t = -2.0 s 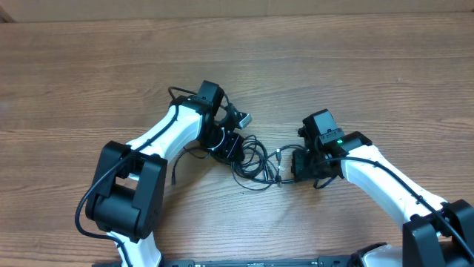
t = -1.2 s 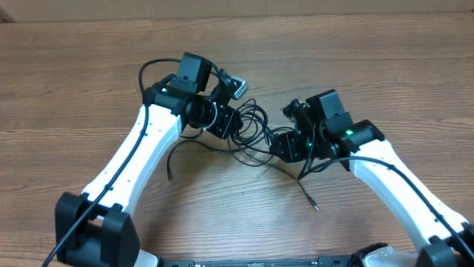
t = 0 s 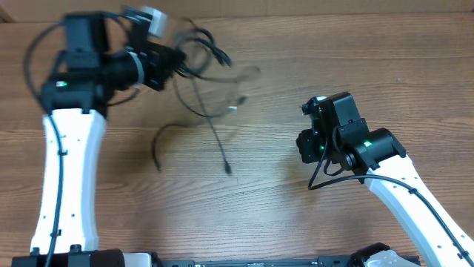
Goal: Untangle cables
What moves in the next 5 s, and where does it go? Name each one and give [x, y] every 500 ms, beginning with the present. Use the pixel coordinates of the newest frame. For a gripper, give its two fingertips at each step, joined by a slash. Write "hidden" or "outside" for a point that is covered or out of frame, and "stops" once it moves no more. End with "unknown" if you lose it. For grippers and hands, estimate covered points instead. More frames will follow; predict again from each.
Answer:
tangled black cables: [201, 83] [212, 106] [222, 129] [230, 147] [230, 147] [230, 147] [230, 147] [230, 148] [230, 150] [232, 146] [237, 141]
robot's left gripper: [178, 52]/[178, 52] [192, 58]/[193, 58] [220, 110]/[231, 115] [218, 111]/[233, 118] [208, 118]/[221, 121] [213, 145]/[222, 145] [208, 148]/[221, 148] [208, 148]/[222, 145] [216, 157]/[219, 156] [219, 144]/[219, 144] [236, 122]/[236, 122]
robot's right gripper: [302, 143]/[308, 142] [319, 138]/[329, 139] [334, 138]/[346, 142] [329, 139]/[342, 143] [328, 139]/[341, 143] [328, 140]/[342, 143] [328, 140]/[342, 143] [328, 140]/[342, 143] [328, 140]/[342, 143] [319, 135]/[335, 138] [293, 131]/[309, 129]

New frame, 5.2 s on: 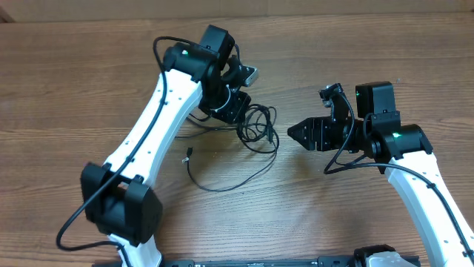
tangled black cables: [238, 139] [242, 143] [245, 145] [247, 146] [249, 148] [251, 149] stops
robot's left gripper: [244, 119]/[244, 119] [265, 129]/[266, 129] [279, 128]/[279, 129] [286, 129]/[286, 129] [288, 129]/[288, 129] [242, 121]/[243, 121] [214, 114]/[227, 116] [226, 133]/[239, 134] [241, 147]/[257, 150] [240, 152]/[257, 159] [242, 148]/[256, 154]
robot's right gripper: [291, 132]/[306, 129] [289, 125]/[304, 126] [289, 126]/[301, 128] [289, 128]/[301, 131] [299, 135]/[299, 135] [325, 146]/[325, 146] stops

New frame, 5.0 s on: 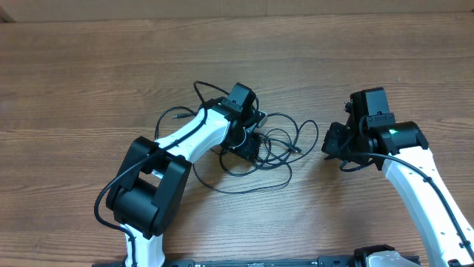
tangled black cables: [253, 149] [251, 148] [250, 153] [248, 158] [244, 143] [248, 147] [252, 148] stops
robot's left gripper: [242, 148]/[256, 154] [242, 144]/[250, 148] [246, 149]/[250, 151] [247, 148]/[247, 148] [259, 122]/[259, 122] [275, 129]/[275, 129] [284, 125]/[284, 125] [288, 126]/[288, 126] stops
robot's right gripper: [328, 146]/[328, 146] [328, 146]/[328, 146] [328, 146]/[328, 146] [318, 140]/[329, 144] [303, 131]/[317, 138] [297, 126]/[311, 132] [297, 127]/[310, 133] [305, 132]/[314, 135] [308, 137]/[318, 141] [304, 137]/[313, 142] [301, 129]/[311, 135]

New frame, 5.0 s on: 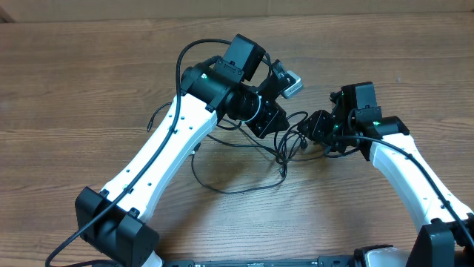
tangled black cables: [254, 150] [254, 150] [254, 150] [254, 151] [255, 153] [248, 147] [237, 145] [225, 145] [214, 145] stops
robot's left gripper: [287, 127]/[287, 127] [287, 127]/[287, 127] [287, 127]/[287, 127] [287, 127]/[287, 127] [284, 128]/[284, 128] [222, 114]/[222, 114] [161, 100]/[162, 100] [122, 94]/[135, 89] [171, 92]/[199, 94] [203, 112]/[227, 117] [208, 129]/[231, 134]
robot's right gripper: [301, 129]/[311, 135] [303, 127]/[312, 136] [303, 129]/[310, 136] [305, 136]/[309, 139] [310, 148]/[310, 148] [322, 162]/[322, 162] stops

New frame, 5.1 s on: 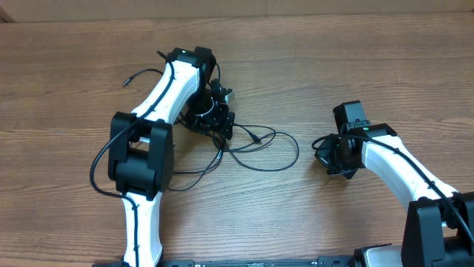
tangled black cables: [218, 142] [216, 139] [213, 136] [214, 134] [211, 122] [206, 105] [209, 103] [218, 122] [223, 136] [228, 136] [233, 136]
robot's left gripper: [209, 134]/[230, 138] [220, 137]/[221, 137] [223, 108]/[223, 108] [242, 108]/[242, 108] [243, 94]/[244, 94] [209, 11]/[210, 12] [185, 48]/[186, 48] [198, 73]/[198, 73] [223, 120]/[223, 120] [243, 133]/[273, 155] [203, 102]/[240, 111]
robot's right gripper: [325, 163]/[325, 163] [325, 163]/[325, 163] [299, 142]/[299, 142] [269, 143]/[272, 143] [268, 148]/[272, 148] [289, 158]/[295, 160] [292, 157]/[298, 159] [297, 163]/[300, 164] [324, 161]/[329, 164] [332, 160]/[340, 166] [331, 159]/[341, 166]

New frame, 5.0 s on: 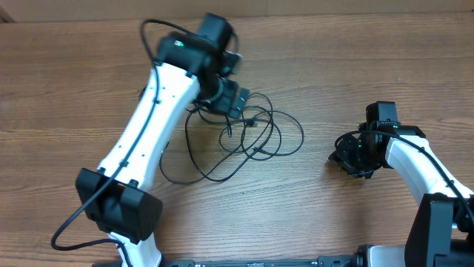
tangled black cables: [233, 136] [233, 136] [233, 136] [233, 136] [233, 136] [234, 133] [228, 130] [224, 128] [216, 131] [209, 137] [206, 144]
robot's left gripper: [203, 102]/[240, 111] [176, 110]/[214, 105] [170, 155]/[205, 146] [172, 159]/[206, 148] [190, 162]/[203, 157] [203, 152]/[203, 152] [203, 66]/[204, 66] [211, 43]/[211, 43] [157, 52]/[157, 52] [174, 61]/[182, 61] [187, 98]/[201, 98]
robot's right gripper: [331, 159]/[341, 166] [331, 159]/[341, 166] [331, 159]/[341, 166] [331, 159]/[341, 166] [330, 158]/[342, 167] [326, 157]/[338, 167] [293, 151]/[307, 156] [273, 123]/[288, 124] [287, 135]/[303, 137] [290, 138]/[306, 139] [293, 139]/[310, 141]

